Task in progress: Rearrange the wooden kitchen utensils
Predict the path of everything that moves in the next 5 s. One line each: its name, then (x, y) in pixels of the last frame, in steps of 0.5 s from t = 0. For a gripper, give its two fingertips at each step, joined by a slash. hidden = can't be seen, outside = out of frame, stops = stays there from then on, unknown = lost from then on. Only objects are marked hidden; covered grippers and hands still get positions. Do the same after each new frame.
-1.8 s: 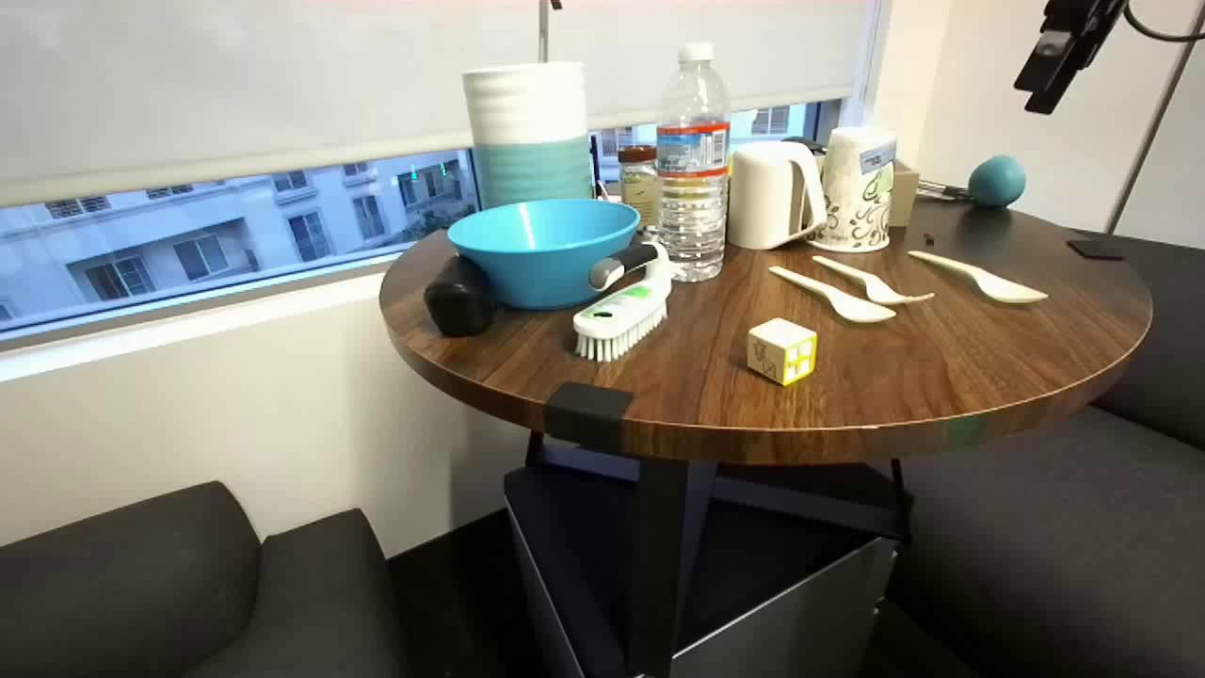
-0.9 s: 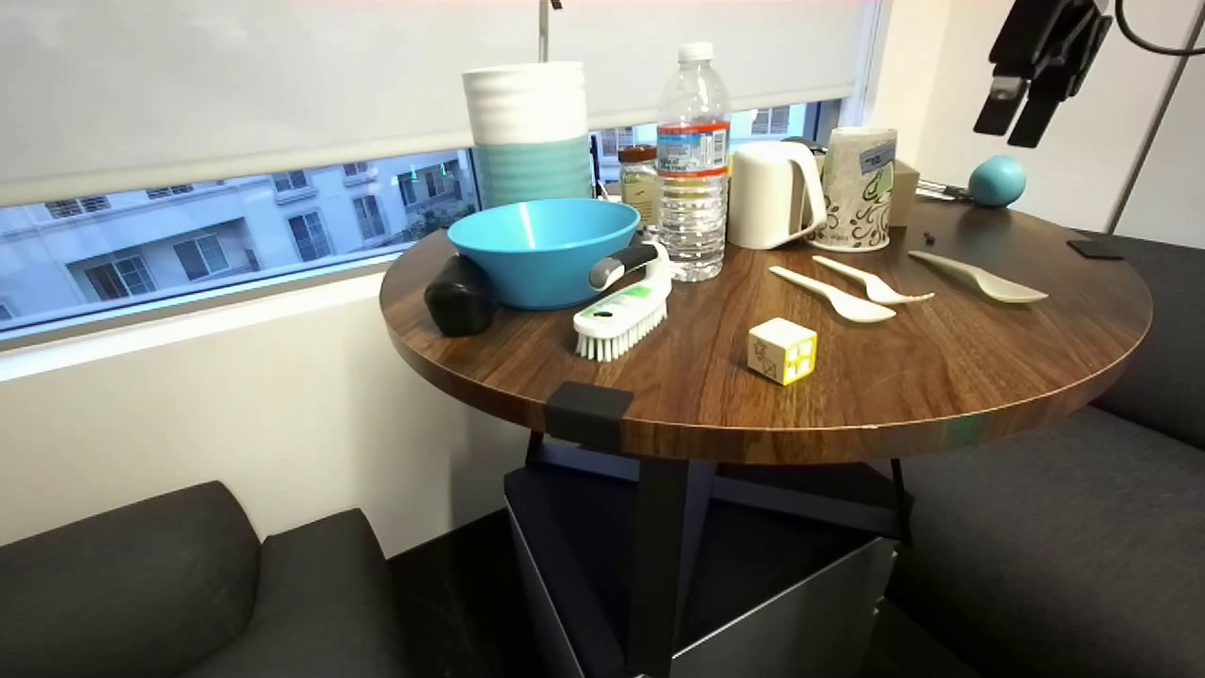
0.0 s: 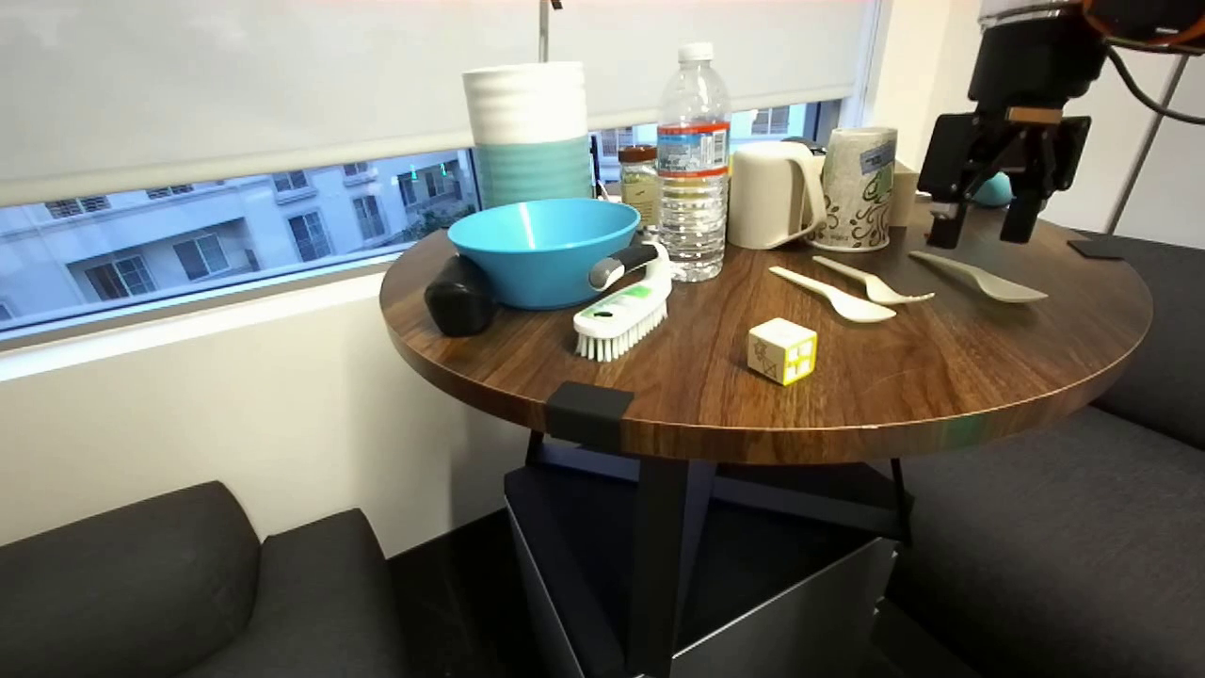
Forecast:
cream wooden spoon: (987, 281) (986, 280) (979, 271) (914, 278) (849, 284) (798, 303) stops
gripper: (1011, 241)/(944, 248) (993, 270)/(953, 275) (961, 264)/(949, 265) (914, 210)/(903, 210) (837, 257)/(826, 259) (783, 297)/(772, 299) (793, 268)/(744, 273) (829, 253)/(755, 260) (848, 266)/(787, 275) (854, 282)/(815, 288) (860, 291)/(818, 298)

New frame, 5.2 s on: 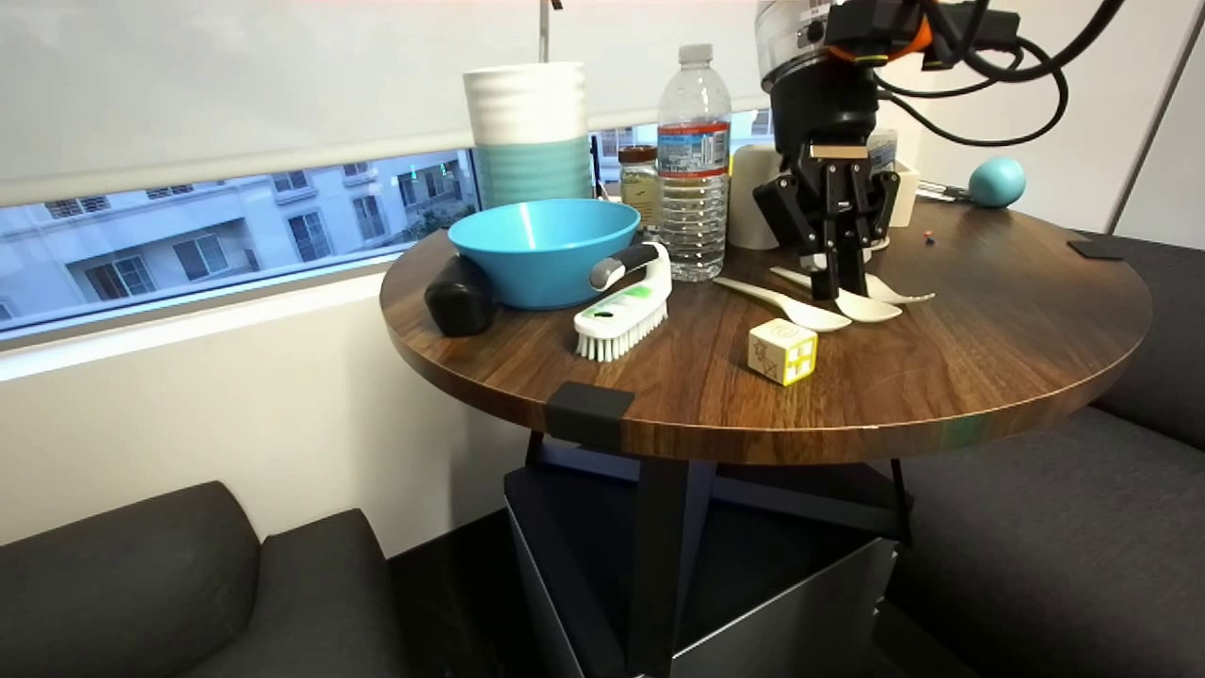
cream wooden spoon: (791, 307) (791, 307) (791, 307) (791, 307) (791, 307) (791, 307) (791, 307) (791, 307) (791, 307) (801, 301) (811, 291)
cream wooden spoon: (843, 299) (840, 291) (851, 255) (902, 258) (935, 273) (942, 286) stops
gripper: (853, 295)/(828, 300) (841, 291)/(828, 293) (842, 248)/(829, 249) (907, 254)/(894, 254) (944, 275)/(931, 275) (954, 259)/(912, 259) (904, 214)/(831, 205) (840, 257)/(770, 256) (805, 291)/(758, 293) (784, 295)/(773, 296) (790, 289)/(780, 290)

